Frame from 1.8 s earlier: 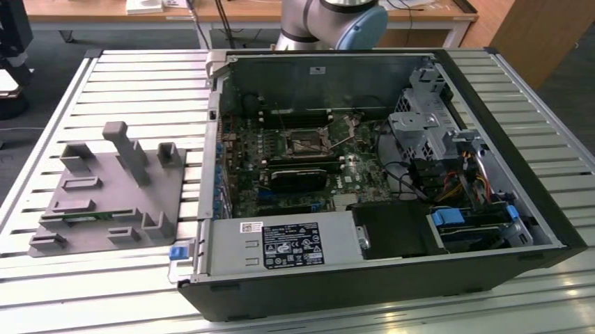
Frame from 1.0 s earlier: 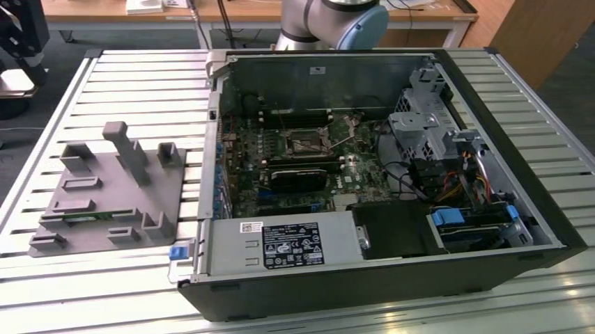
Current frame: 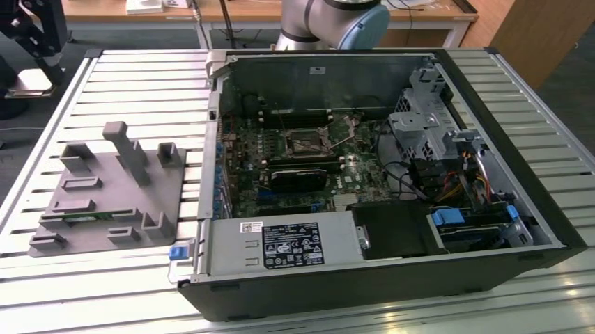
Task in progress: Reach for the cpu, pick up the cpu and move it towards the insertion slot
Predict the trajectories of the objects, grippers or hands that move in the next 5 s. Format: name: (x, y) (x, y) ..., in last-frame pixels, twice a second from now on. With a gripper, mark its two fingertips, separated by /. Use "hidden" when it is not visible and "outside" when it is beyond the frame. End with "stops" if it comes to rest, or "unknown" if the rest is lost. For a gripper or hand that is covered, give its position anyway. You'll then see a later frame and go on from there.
silver square CPU: (33, 83) (41, 82) (49, 81) (59, 80) (69, 79) (79, 78) (88, 77) (99, 76) (111, 75) (122, 74) (135, 72)
black two-finger gripper: (13, 83)/(59, 82) (21, 83)/(66, 81) (30, 82)/(74, 80) (40, 81)/(84, 80) (50, 81)/(93, 79) (60, 80)/(103, 78) (70, 79)/(113, 77) (81, 78)/(123, 76) (91, 78)/(134, 76) (102, 77)/(145, 75) (116, 75)/(158, 73)

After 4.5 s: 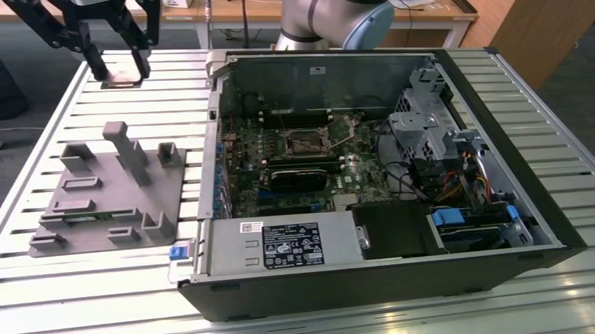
silver square CPU: (122, 74) (135, 72) (149, 69) (162, 67) (174, 64) (185, 61) (196, 58) (208, 56) (221, 55) (237, 54) (253, 53)
black two-finger gripper: (102, 77)/(145, 75) (116, 75)/(158, 73) (129, 72)/(171, 71) (142, 70)/(184, 69) (154, 67)/(195, 66) (165, 64)/(205, 62) (177, 61)/(216, 59) (189, 59)/(228, 58) (203, 58)/(242, 57) (218, 57)/(257, 56) (233, 56)/(272, 55)

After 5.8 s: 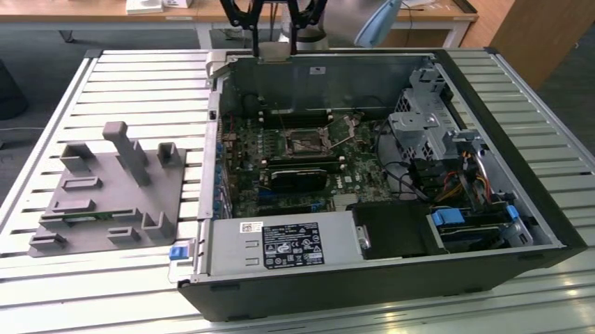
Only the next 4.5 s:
silver square CPU: (274, 52) (284, 51) (290, 48) (294, 45) (300, 44) (306, 43) (313, 42) (319, 41) (324, 41) (326, 41)
black two-finger gripper: (257, 55)/(294, 54) (265, 53)/(302, 52) (271, 51)/(308, 50) (276, 47)/(312, 46) (282, 46)/(319, 45) (289, 45)/(325, 44) (295, 44)/(331, 43) (303, 44)/(338, 43) (307, 44)/(342, 43) (310, 44)/(344, 43)

